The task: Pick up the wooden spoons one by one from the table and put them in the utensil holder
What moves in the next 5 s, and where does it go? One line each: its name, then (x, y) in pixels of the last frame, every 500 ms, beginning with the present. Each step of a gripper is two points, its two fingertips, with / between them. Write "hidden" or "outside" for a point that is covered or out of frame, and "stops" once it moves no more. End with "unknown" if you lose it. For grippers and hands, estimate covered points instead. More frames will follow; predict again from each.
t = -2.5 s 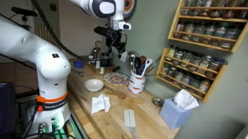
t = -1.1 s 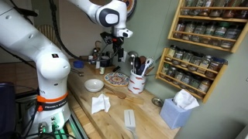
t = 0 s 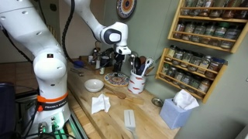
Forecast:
dark wooden spoon: (117, 93) (117, 93) (117, 93) (117, 93) (117, 93) (117, 92) (117, 92) (119, 89) (125, 81) (131, 68) (134, 53)
gripper: (117, 76)/(119, 72) (113, 81)/(116, 77) (112, 85)/(115, 80) (111, 90)/(115, 85) (109, 91)/(112, 88) (111, 90)/(112, 89) (109, 91)/(112, 89) (113, 89)/(114, 88) (121, 82)/(121, 81) (128, 72)/(128, 70) (134, 54)/(134, 53)

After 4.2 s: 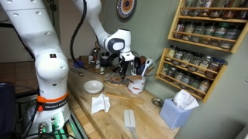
dark wooden spoon: (128, 77) (132, 62) (136, 49) (139, 47) (142, 46) (146, 47) (145, 53) (143, 60) (141, 64) (140, 67) (141, 68)
gripper: (123, 79)/(124, 78) (131, 64)/(131, 63) (136, 51)/(136, 50) (137, 51)/(137, 49) (141, 49)/(141, 48) (146, 51)/(146, 50) (145, 58)/(144, 57) (143, 63)/(142, 62) (141, 67)/(140, 66) (139, 70)/(139, 69) (141, 67)/(140, 63)

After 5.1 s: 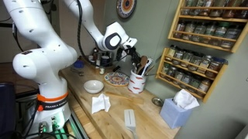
light wooden spatula: (127, 98) (127, 98) (127, 98) (127, 98) (127, 98) (127, 98) (127, 98) (127, 98) (129, 97) (132, 95) (134, 90)
gripper: (140, 66)/(139, 61) (131, 66)/(130, 61) (124, 70)/(123, 65) (119, 80)/(120, 74) (120, 88)/(121, 81) (122, 95)/(123, 88) (123, 99)/(124, 94) (123, 99)/(124, 96) (125, 97)/(125, 96) (128, 96)/(128, 94) (129, 90)/(130, 89)

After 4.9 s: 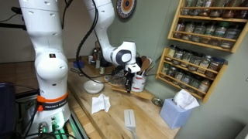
light wooden spatula: (134, 93) (137, 81) (139, 70) (142, 58) (141, 51) (142, 47) (143, 46) (143, 47) (144, 49) (144, 55) (141, 60)
gripper: (129, 93)/(130, 91) (130, 82)/(131, 81) (135, 71)/(136, 69) (138, 60)/(139, 59) (139, 52)/(139, 50) (139, 51)/(138, 50) (139, 50)/(139, 49) (140, 51)/(139, 50) (142, 54)/(141, 53) (143, 58)/(142, 57) (140, 64)/(140, 63)

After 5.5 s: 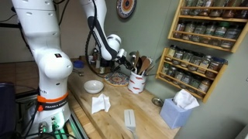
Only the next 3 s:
light wooden spatula: (136, 66) (136, 67) (136, 71) stops
gripper: (135, 70)/(134, 69) (134, 71)/(134, 70) (135, 70)/(132, 66) (132, 68)/(129, 63) (127, 74)/(123, 68) (124, 73)/(120, 68) (122, 65)/(118, 61)

